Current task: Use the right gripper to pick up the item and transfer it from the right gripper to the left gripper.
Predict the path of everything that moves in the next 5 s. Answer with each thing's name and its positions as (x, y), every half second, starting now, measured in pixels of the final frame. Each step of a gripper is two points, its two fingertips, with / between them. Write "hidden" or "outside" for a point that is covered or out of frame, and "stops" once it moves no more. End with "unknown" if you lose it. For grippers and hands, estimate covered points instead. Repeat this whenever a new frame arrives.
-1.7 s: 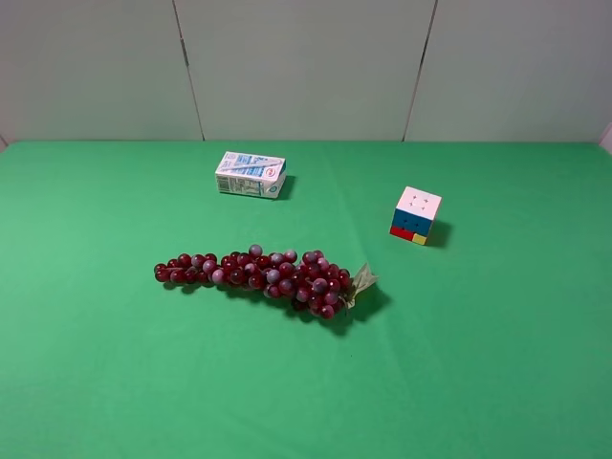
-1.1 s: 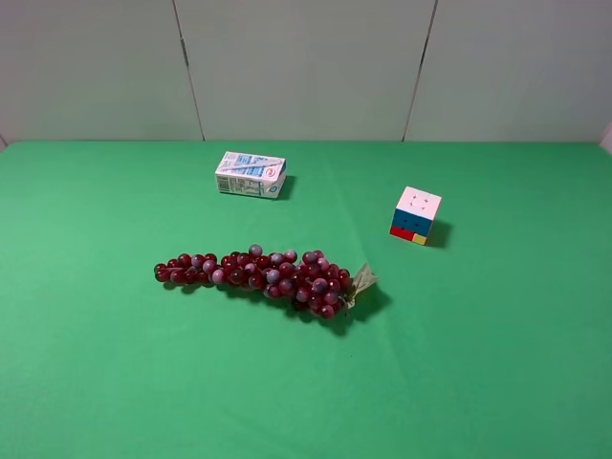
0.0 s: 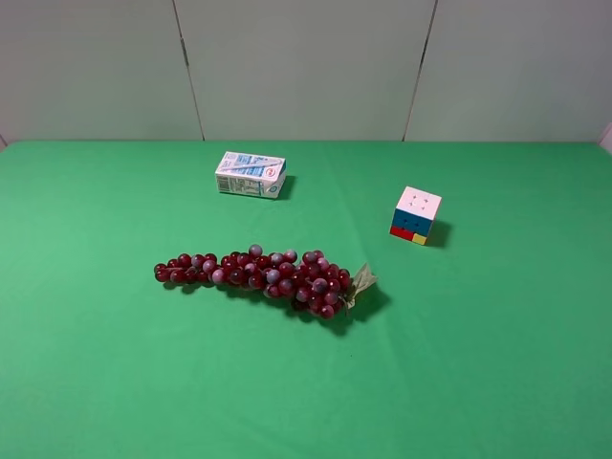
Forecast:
Rubik's cube: (416, 215) (416, 215) (416, 215) (416, 215) (416, 215) (416, 215) (416, 215) (416, 215) (416, 215) (414, 214) (415, 200)
right gripper: outside outside (445, 105)/(527, 88) (400, 159)/(473, 149) (397, 184)/(466, 180) (395, 193)/(463, 195) (386, 206)/(452, 211) (382, 215)/(446, 224) (383, 212)/(442, 223) (392, 213)/(434, 222) (393, 199)/(437, 206)

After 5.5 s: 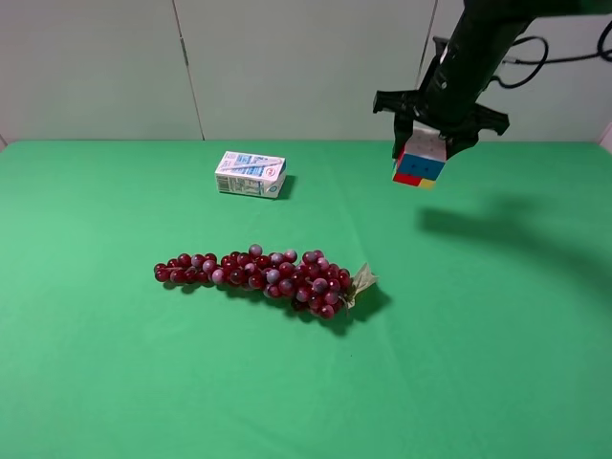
Rubik's cube: (420, 158) (413, 148) (368, 155) (303, 176) (238, 201) (221, 204) (208, 176) (220, 146) (242, 130) (255, 122) (254, 124)
right gripper: (396, 158)/(445, 159) (385, 147)/(439, 139) (340, 154)/(392, 132) (274, 183)/(323, 145) (208, 217)/(261, 172) (191, 221)/(244, 174) (177, 189)/(232, 146) (189, 157)/(243, 118) (210, 139)/(261, 106) (222, 126)/(273, 100) (222, 128)/(274, 102)
left gripper: outside outside outside outside outside outside (23, 258)/(0, 182) (76, 235)/(27, 159) (156, 208)/(96, 134) (226, 188)/(173, 117) (266, 164)/(214, 96)

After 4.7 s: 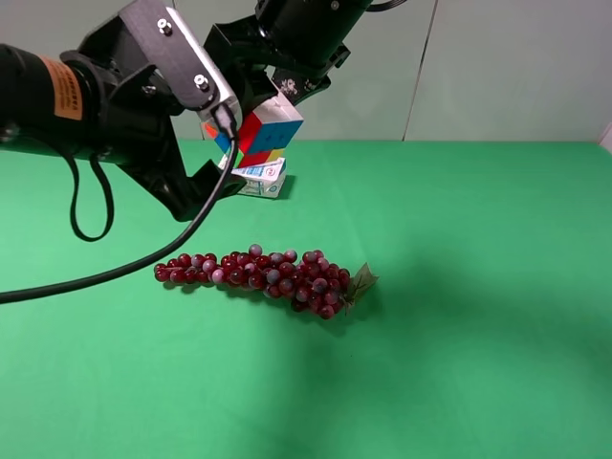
Rubik's cube: (254, 124) (254, 124) (249, 121) (246, 116) (243, 116) (243, 118) (242, 118) (255, 136) (269, 155) (274, 164) (273, 167)
right gripper: (222, 127)/(274, 101) (222, 128)/(274, 102) (218, 125)/(270, 100) (214, 120)/(267, 95) (207, 134)/(284, 117) (259, 108)/(324, 95) (306, 57)/(376, 48) (406, 128)/(474, 102) (507, 199)/(573, 155) (579, 294)/(610, 235) (607, 351)/(610, 286)
left gripper: (244, 183)/(191, 113) (278, 153)/(226, 87) (279, 141)/(232, 95) (275, 132)/(235, 100) (272, 130)/(233, 101) (272, 134)/(233, 104) (271, 133)/(232, 103) (285, 152)/(245, 122) (299, 172)/(258, 140) (304, 181)/(262, 149) (303, 184)/(261, 151)

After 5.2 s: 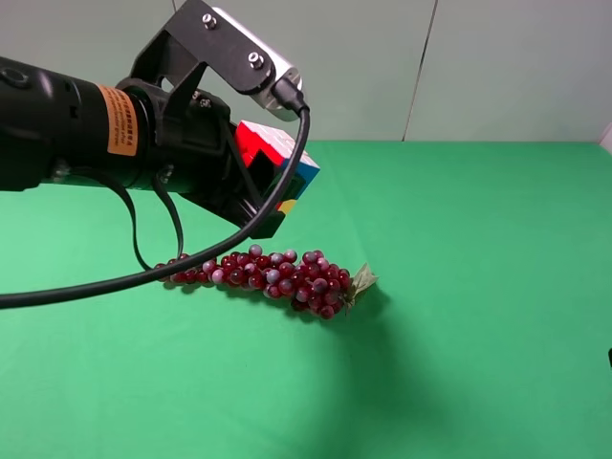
Rubik's cube: (273, 167) (270, 169) (265, 175) (262, 178) (252, 180) (203, 177) (109, 170) (54, 196) (71, 193) (95, 195) (116, 195)
left gripper: (302, 185)/(261, 152) (299, 187)/(258, 155) (295, 193)/(253, 161) (292, 196)/(251, 163) (281, 199)/(240, 166) (233, 198)/(192, 162) (141, 190)/(98, 154) (90, 212)/(45, 179) (104, 203)/(64, 178) (124, 205)/(85, 182) (141, 205)/(104, 184)

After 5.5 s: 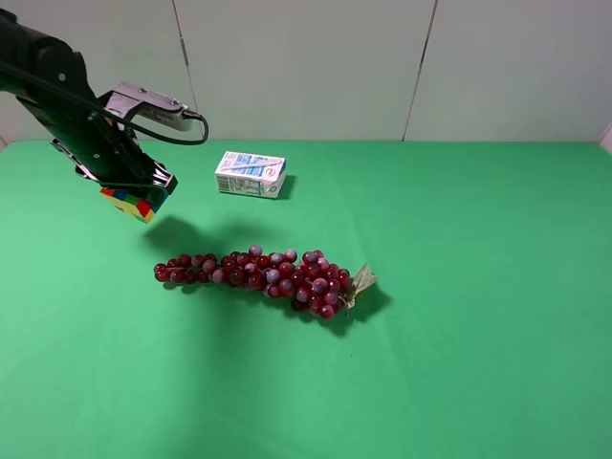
Rubik's cube: (137, 195) (142, 209) (145, 217) stops
left gripper: (158, 205)/(121, 186) (162, 218)/(126, 198) (172, 227)/(116, 200) (157, 215)/(87, 187) (98, 177)/(32, 147) (41, 159)/(0, 127) outside outside outside outside outside

